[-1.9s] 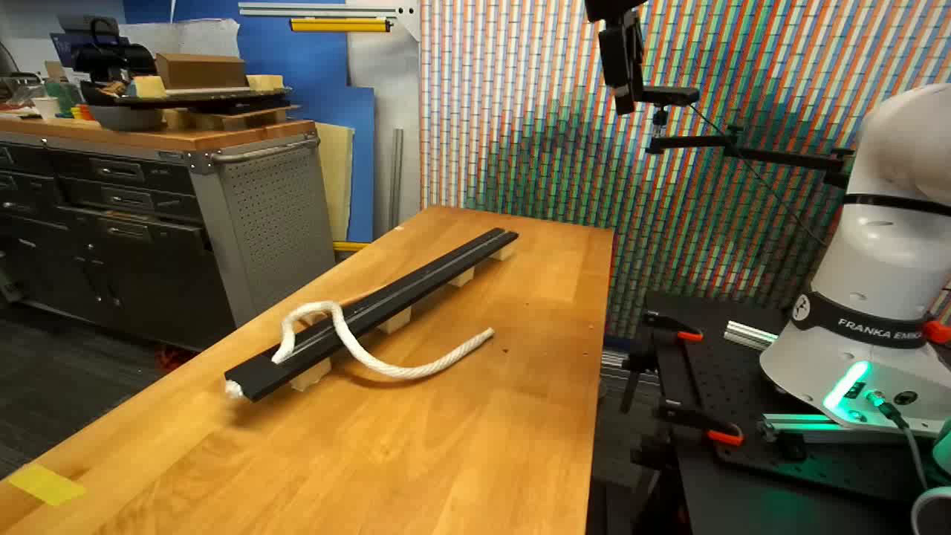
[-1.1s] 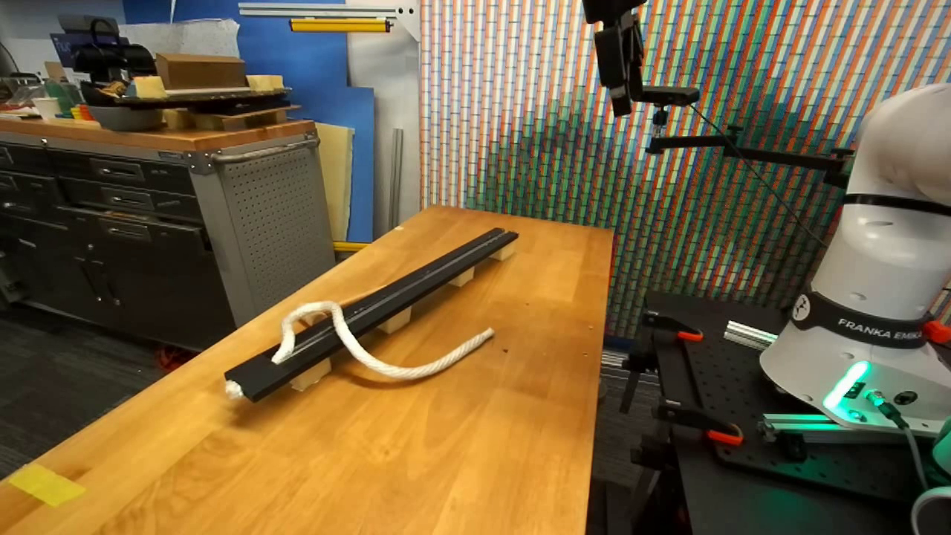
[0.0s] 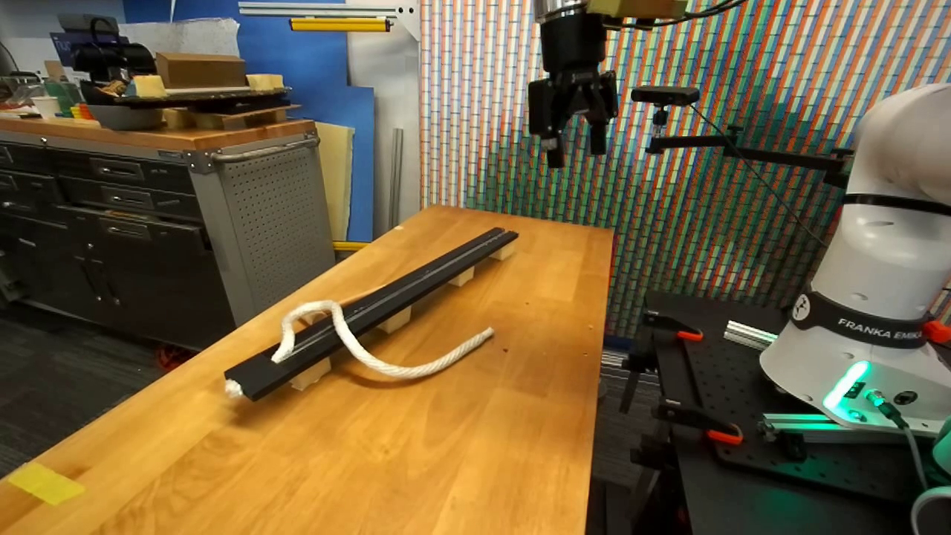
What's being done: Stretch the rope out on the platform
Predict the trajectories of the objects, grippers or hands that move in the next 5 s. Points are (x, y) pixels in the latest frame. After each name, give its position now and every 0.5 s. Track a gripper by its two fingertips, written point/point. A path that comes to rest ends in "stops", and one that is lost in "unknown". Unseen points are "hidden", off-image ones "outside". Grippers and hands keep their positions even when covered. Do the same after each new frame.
gripper: (597, 154)/(559, 168) (572, 171)/(527, 182) (577, 147)/(533, 159) (573, 185)/(526, 193) (555, 248)/(502, 247) (550, 280)/(496, 277) (540, 300)/(484, 300) (517, 308)/(461, 309) (506, 317)/(452, 319) (494, 329)/(441, 326) (492, 328)/(442, 321)

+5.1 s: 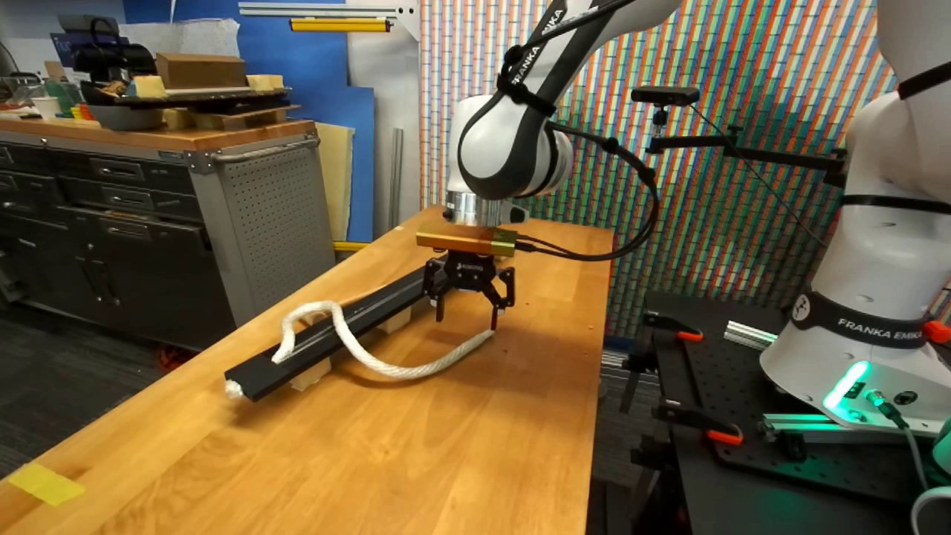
white rope: (371, 346) (371, 346) (371, 346) (369, 344) (374, 339) (379, 318) (385, 300) (386, 291) (386, 287) (387, 287) (388, 294)
gripper: (493, 328)/(443, 322) (499, 340)/(451, 335) (482, 343)/(457, 340) (469, 342)/(464, 341) (479, 334)/(474, 334) (483, 281)/(478, 280) (490, 239)/(485, 238) (490, 223)/(486, 221) (493, 210)/(490, 208) (504, 212)/(500, 210) (510, 223)/(507, 221)

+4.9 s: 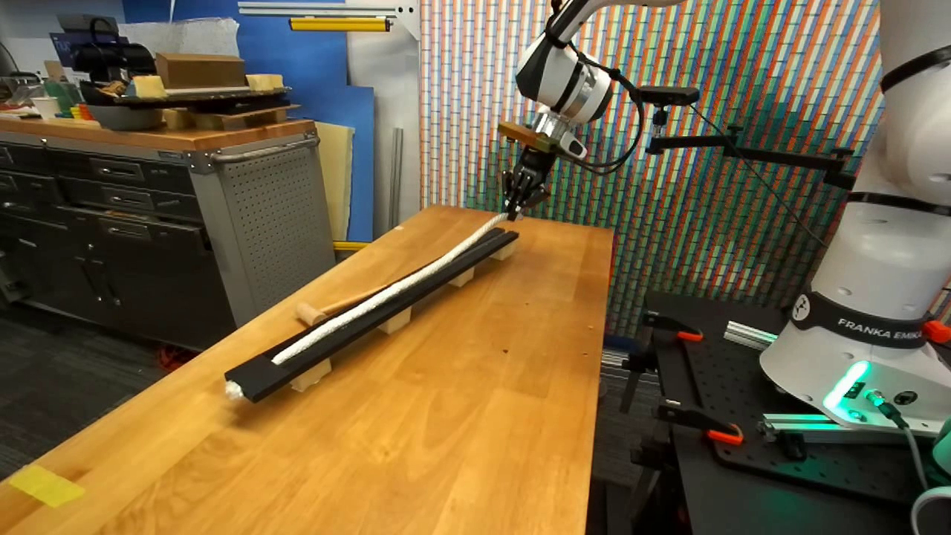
gripper: (510, 221)/(507, 220) (505, 225)/(502, 224) (501, 229)/(498, 228) (501, 239)/(498, 237) (500, 235)/(497, 233) (501, 236)/(498, 235) (497, 233)/(494, 231) (498, 234)/(495, 233) (499, 236)/(495, 234) (503, 235)/(493, 232) (514, 231)/(488, 222)

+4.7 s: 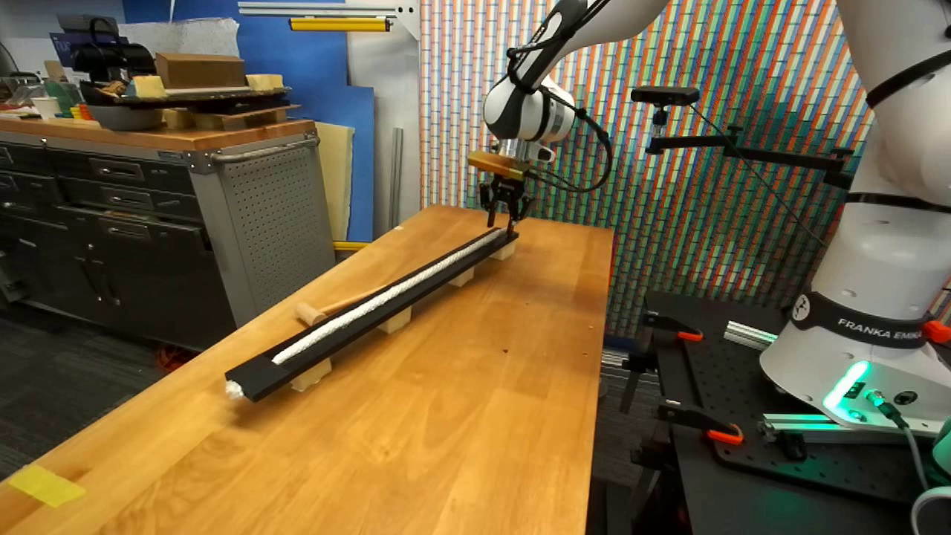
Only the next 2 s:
gripper: (509, 234)/(491, 228) (515, 229)/(485, 219) (506, 221)/(470, 210) (516, 210)/(475, 200) (528, 210)/(486, 200)

